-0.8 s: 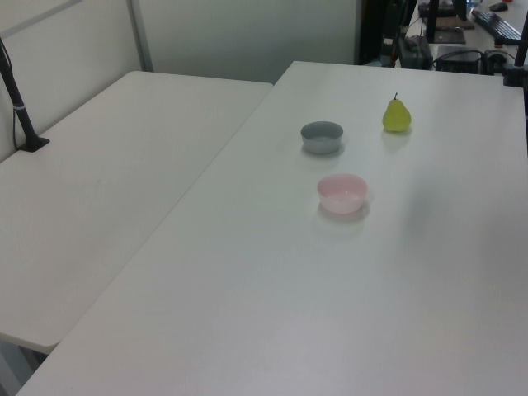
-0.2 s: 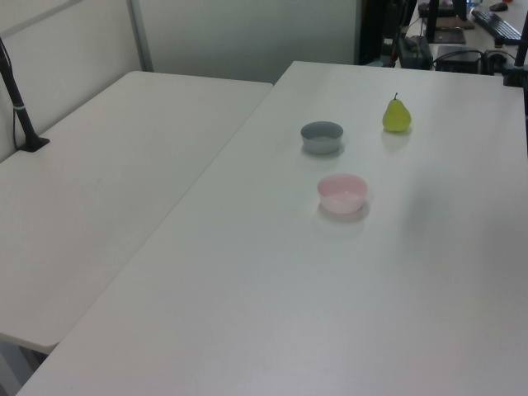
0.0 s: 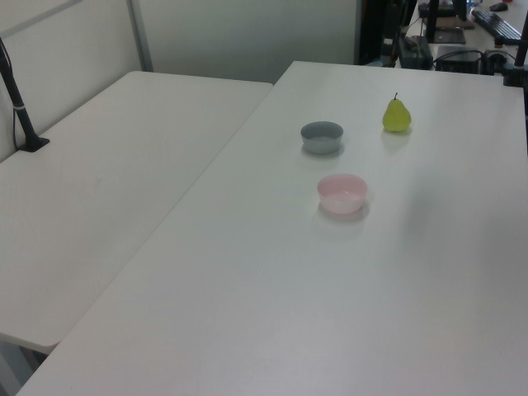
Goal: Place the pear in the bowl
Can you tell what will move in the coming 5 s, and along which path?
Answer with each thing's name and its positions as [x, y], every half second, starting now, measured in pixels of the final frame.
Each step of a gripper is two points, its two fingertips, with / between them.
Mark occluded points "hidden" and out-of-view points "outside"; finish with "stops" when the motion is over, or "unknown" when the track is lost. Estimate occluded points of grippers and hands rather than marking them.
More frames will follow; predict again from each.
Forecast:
green pear: [397, 117] [397, 117] [397, 117] [397, 117] [397, 117] [397, 117] [397, 117] [396, 117] [397, 107] [396, 83] [388, 69]
gripper: [393, 44]/[386, 56] [393, 43]/[387, 55] [407, 32]/[412, 45] [407, 53]/[408, 67] [409, 74]/[405, 88] [406, 92]/[398, 105] [400, 106]/[392, 120] [399, 112]/[393, 123] [398, 109]/[393, 120] [402, 74]/[398, 85] [388, 64]/[383, 74]

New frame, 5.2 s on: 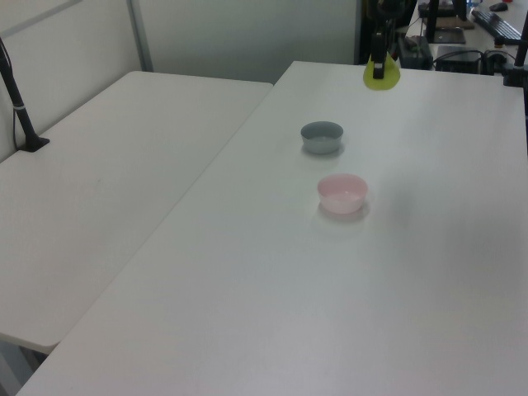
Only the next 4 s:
green pear: [381, 72] [360, 126] [345, 167] [342, 183] [345, 187] stops
gripper: [383, 69]/[378, 79] [362, 118]/[359, 130] [346, 161]/[342, 174] [342, 176]/[338, 189] [344, 179]/[340, 194] [342, 155]/[333, 174] [367, 98]/[355, 114] [393, 53]/[383, 67] [398, 46]/[391, 59]

